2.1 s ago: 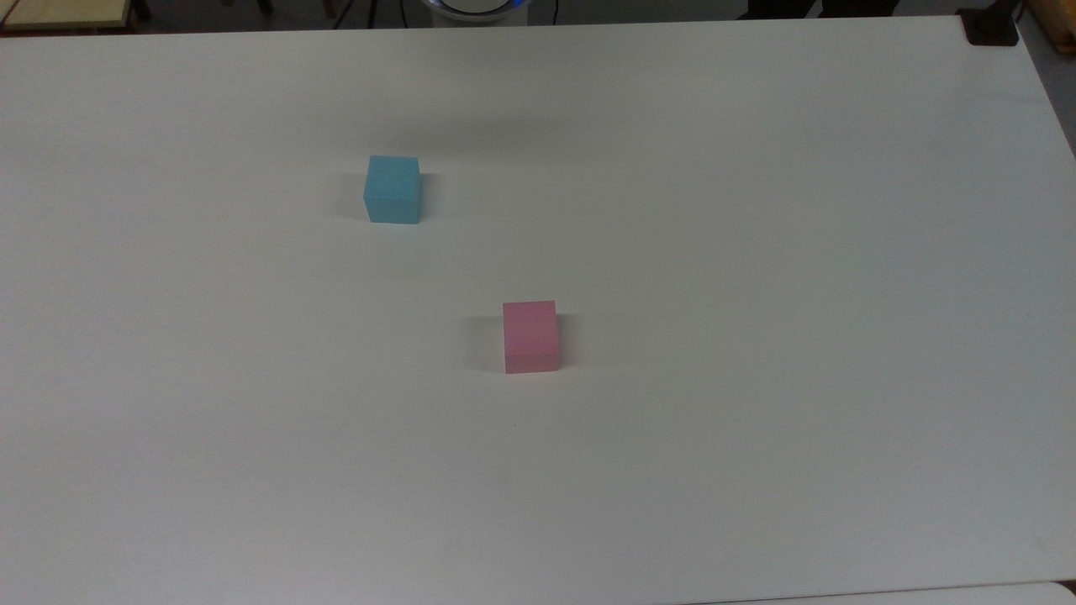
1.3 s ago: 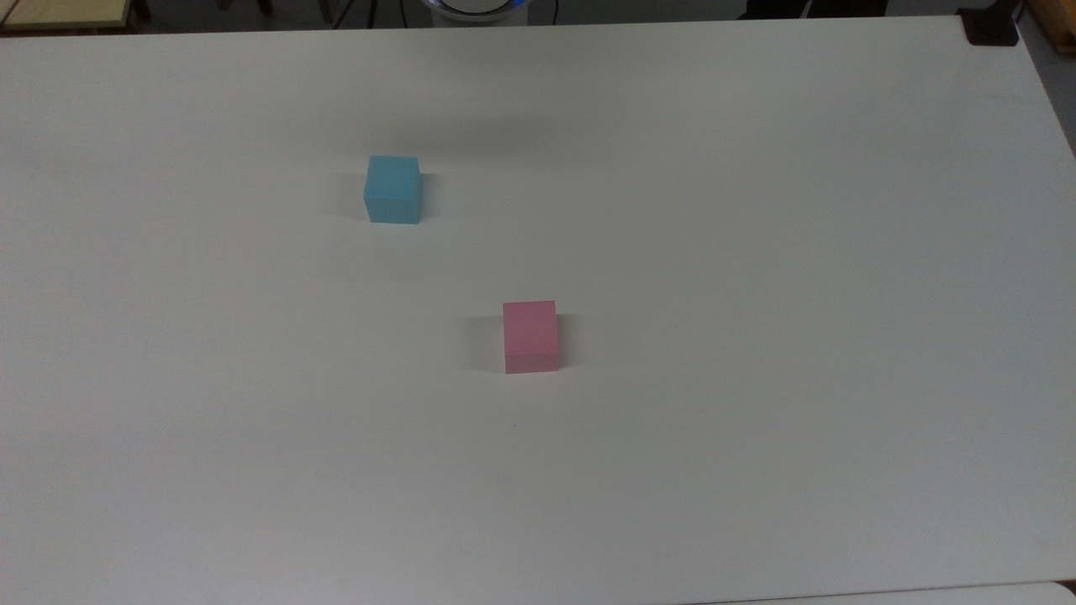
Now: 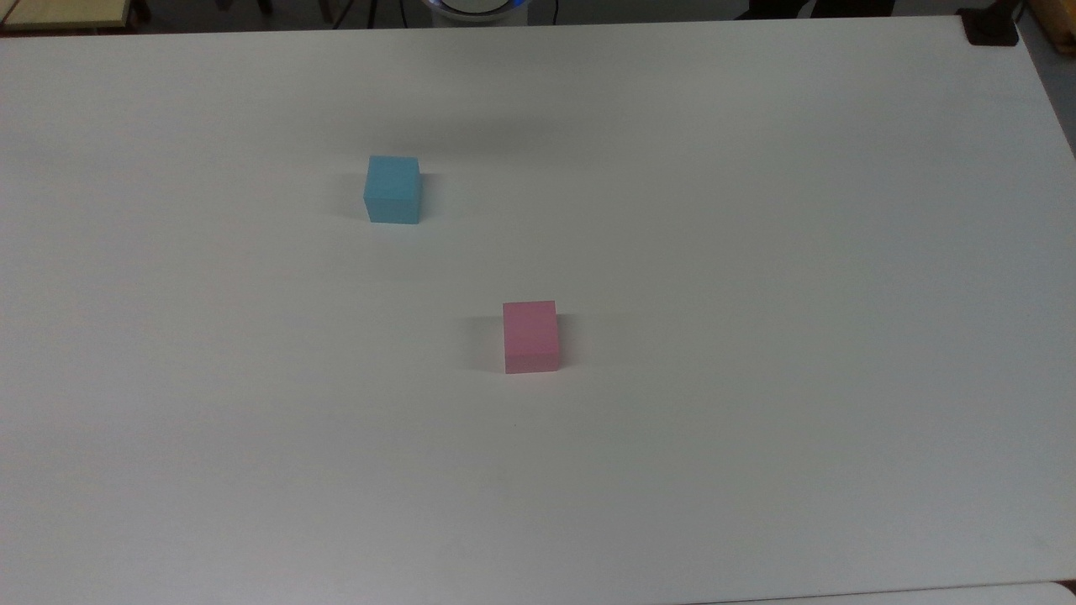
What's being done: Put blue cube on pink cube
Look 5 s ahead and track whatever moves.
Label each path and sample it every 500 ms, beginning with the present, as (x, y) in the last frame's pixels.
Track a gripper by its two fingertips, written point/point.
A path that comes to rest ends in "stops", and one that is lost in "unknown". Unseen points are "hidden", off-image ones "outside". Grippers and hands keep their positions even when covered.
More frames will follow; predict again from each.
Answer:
gripper: (232, 6)/(330, 19) (232, 6)/(330, 19) (232, 6)/(330, 20) (237, 8)/(335, 20) (239, 9)/(337, 21) (243, 17)/(341, 29) (243, 21)/(341, 33) (242, 24)/(343, 29) (247, 13)/(348, 8) (283, 26)/(377, 21) (342, 71)/(424, 66)

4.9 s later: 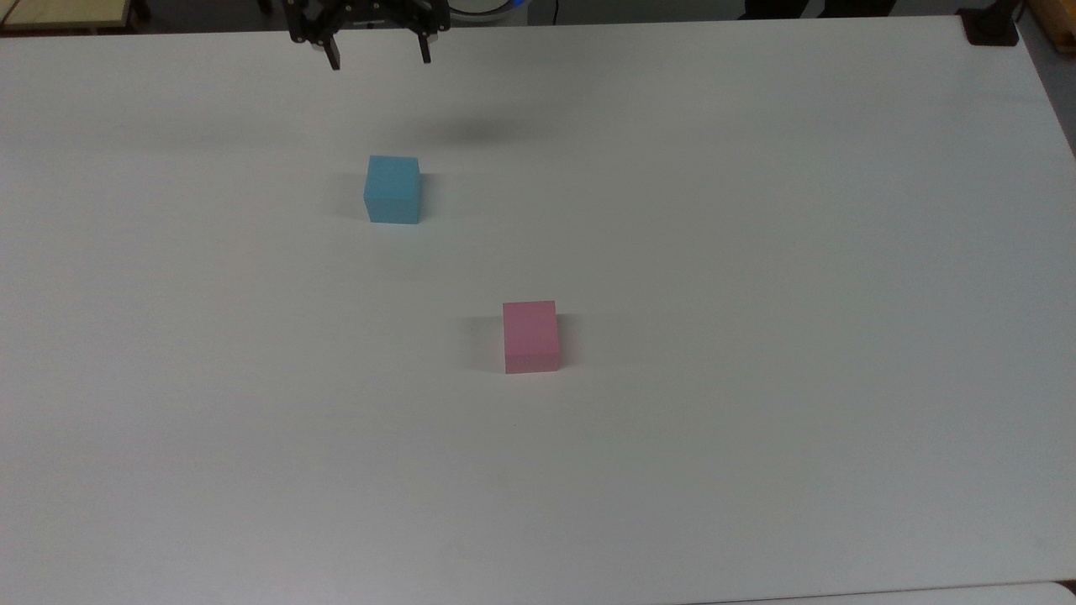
blue cube: (393, 190) (393, 190) (393, 190) (393, 190) (394, 191) (386, 185) (370, 161) (388, 122) (457, 154) (532, 240) (545, 297)
gripper: (341, 64)/(424, 59) (358, 113)/(434, 108) (366, 150)/(439, 146) (364, 163)/(434, 160) (365, 178)/(427, 178) (367, 185)/(411, 187) (342, 147)/(393, 151) (364, 106)/(419, 107) (434, 142)/(488, 138) (506, 234)/(557, 229) (519, 289)/(567, 288)

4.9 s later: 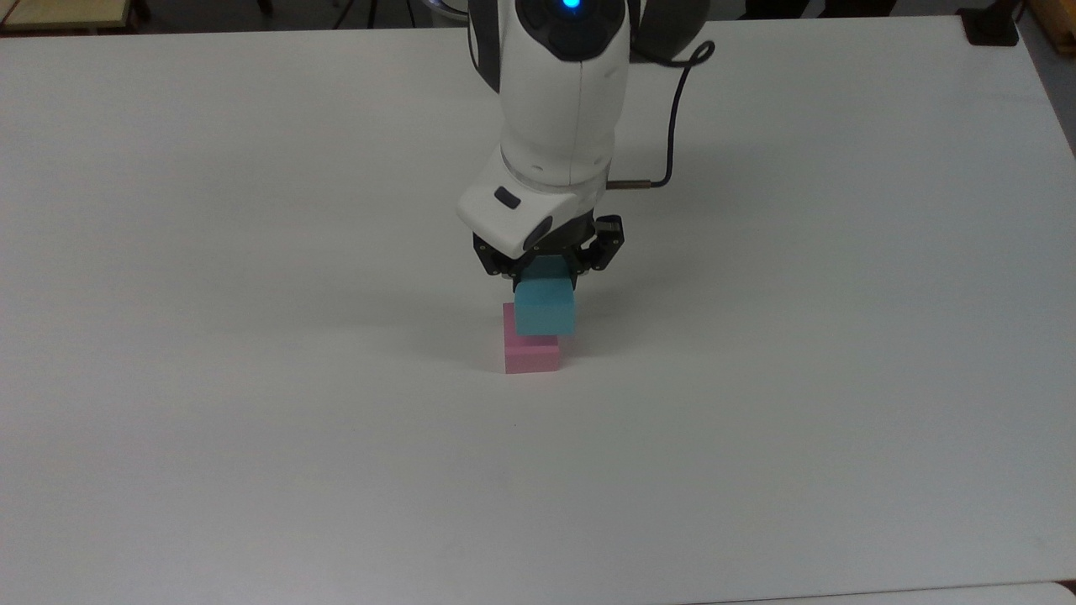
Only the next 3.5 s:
blue cube: (545, 296) (546, 307) (543, 311) (539, 316) (530, 315) (537, 317) stops
gripper: (518, 286)/(567, 284) (521, 296)/(568, 295) (518, 300)/(564, 300) (508, 306)/(564, 306) (474, 298)/(555, 305) (371, 169)/(463, 190) (318, 43)/(415, 64) (295, 18)/(394, 29)

